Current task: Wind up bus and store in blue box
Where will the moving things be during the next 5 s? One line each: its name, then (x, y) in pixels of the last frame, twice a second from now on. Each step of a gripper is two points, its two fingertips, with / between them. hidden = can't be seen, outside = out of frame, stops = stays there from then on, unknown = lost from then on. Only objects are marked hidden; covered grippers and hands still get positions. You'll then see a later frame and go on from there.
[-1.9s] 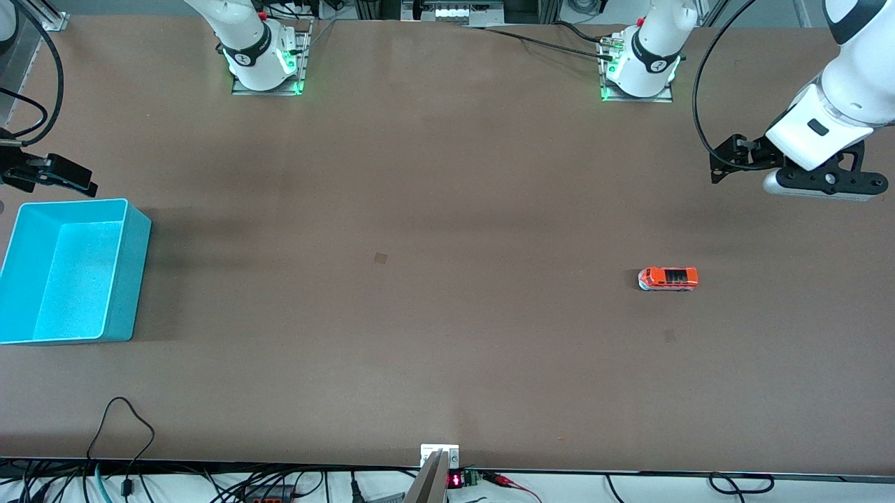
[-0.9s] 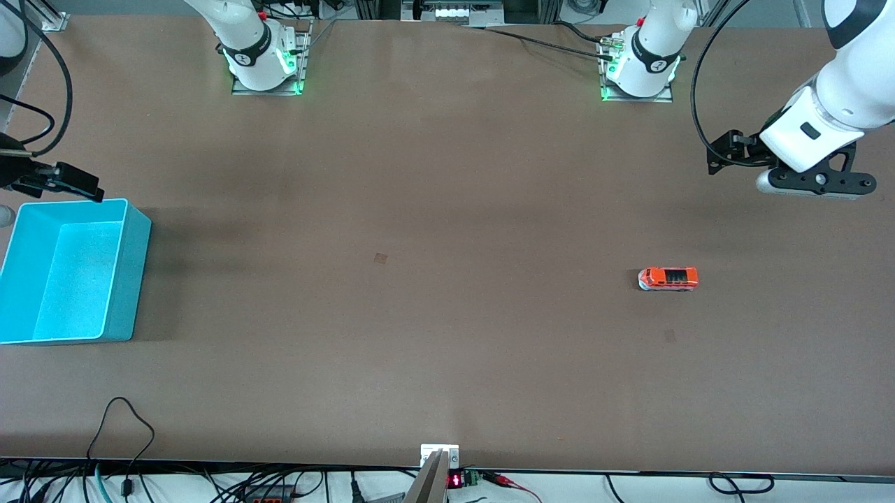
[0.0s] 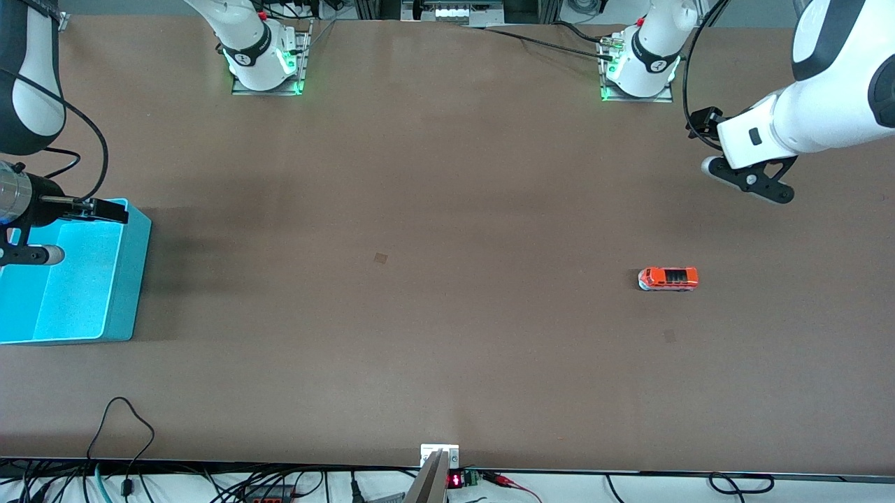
orange toy bus: (668, 278) (668, 278) (668, 278) (668, 278) (668, 278) (668, 278) (685, 278) (719, 278) (747, 277) (755, 277) (731, 276)
robot's left gripper: (694, 133)/(740, 153) (709, 183)/(736, 223) (697, 238)/(705, 279) (669, 254)/(672, 291) (662, 257)/(662, 288) (660, 265)/(660, 285) (670, 266)/(671, 285) (713, 266)/(715, 285) (747, 266)/(749, 285) (750, 266)/(752, 285) (746, 256)/(748, 288)

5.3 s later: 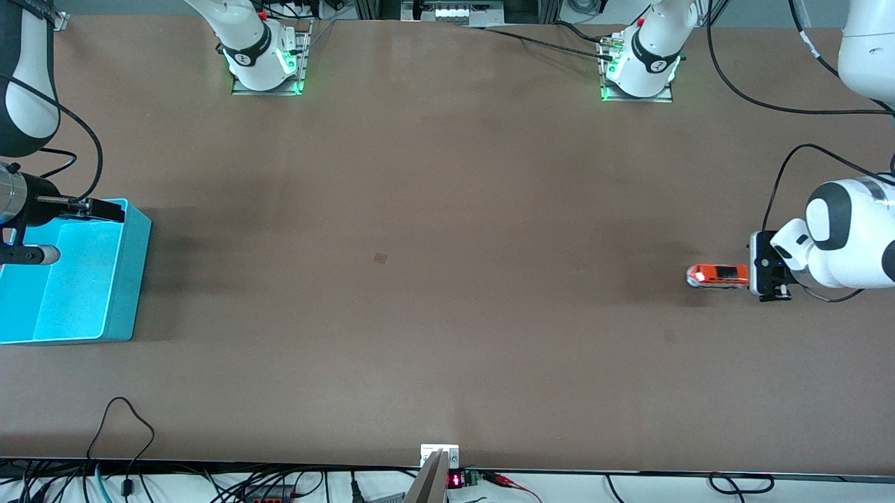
orange toy bus: (717, 275) (610, 271) (426, 266) (243, 261) (199, 259) (179, 257) stops
robot's left gripper: (751, 248)/(752, 285) (773, 215)/(778, 255) (780, 195)/(792, 238) (771, 183)/(796, 222) (748, 167)/(793, 189) (732, 171)/(785, 182) (729, 199)/(783, 205) (731, 177)/(785, 181) (725, 176)/(779, 181) stops
robot's right gripper: (70, 214)/(120, 217) (70, 214)/(120, 216) (70, 214)/(120, 216) (71, 212)/(121, 215) (71, 212)/(121, 214) (85, 212)/(133, 212) (115, 222)/(153, 205) (152, 267)/(171, 231) (173, 279)/(182, 243) stops

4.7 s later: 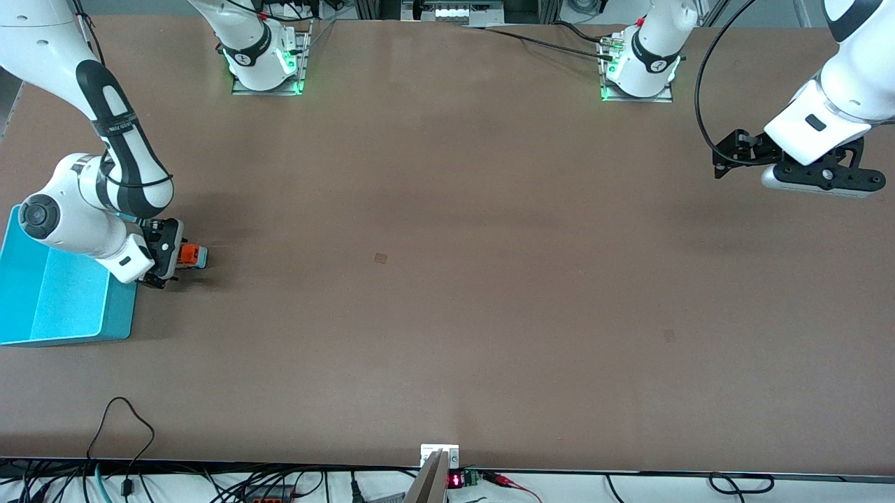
orange toy bus: (176, 257) (178, 258) (178, 260) (130, 264) (90, 257) (65, 240) (58, 237) (71, 238) (76, 241) stops
robot's right gripper: (175, 277)/(183, 242) (178, 275)/(184, 248) (181, 272)/(185, 252) (164, 284)/(178, 265) (54, 261)/(80, 251) (61, 247)/(84, 245) (56, 242)/(78, 241) (66, 245)/(88, 243) (52, 246)/(88, 243) (26, 258)/(68, 255) outside/(48, 225)

